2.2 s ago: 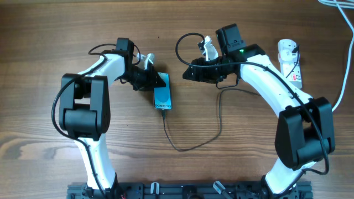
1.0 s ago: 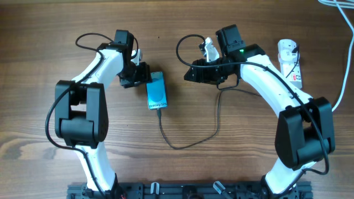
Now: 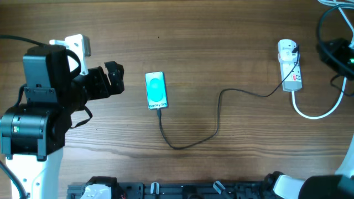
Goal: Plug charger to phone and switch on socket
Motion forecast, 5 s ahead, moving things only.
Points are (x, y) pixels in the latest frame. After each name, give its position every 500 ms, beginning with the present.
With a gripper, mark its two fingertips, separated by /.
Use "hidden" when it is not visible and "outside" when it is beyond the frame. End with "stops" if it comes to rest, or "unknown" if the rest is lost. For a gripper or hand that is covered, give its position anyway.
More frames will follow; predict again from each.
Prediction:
robot's right gripper: (321, 45)/(324, 48) (335, 52)/(336, 53) (308, 62)/(308, 62) (301, 64)/(301, 64) (298, 62)/(298, 62) (297, 63)/(297, 63) (297, 70)/(297, 70) (340, 54)/(341, 54) (307, 83)/(345, 92) (293, 90)/(332, 88) (255, 93)/(291, 79)

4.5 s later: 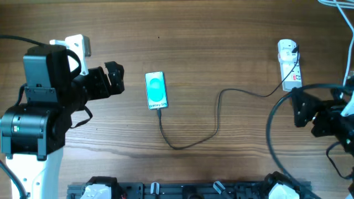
robot's left gripper: (89, 74)/(122, 69) (89, 74)/(122, 69) (89, 74)/(122, 69) (89, 74)/(122, 69) (89, 75)/(122, 69) (82, 91)/(116, 92) (96, 101)/(125, 103) (100, 105)/(128, 106) stops
robot's right gripper: (293, 90)/(332, 88) (255, 93)/(291, 79) (248, 105)/(277, 99) stops

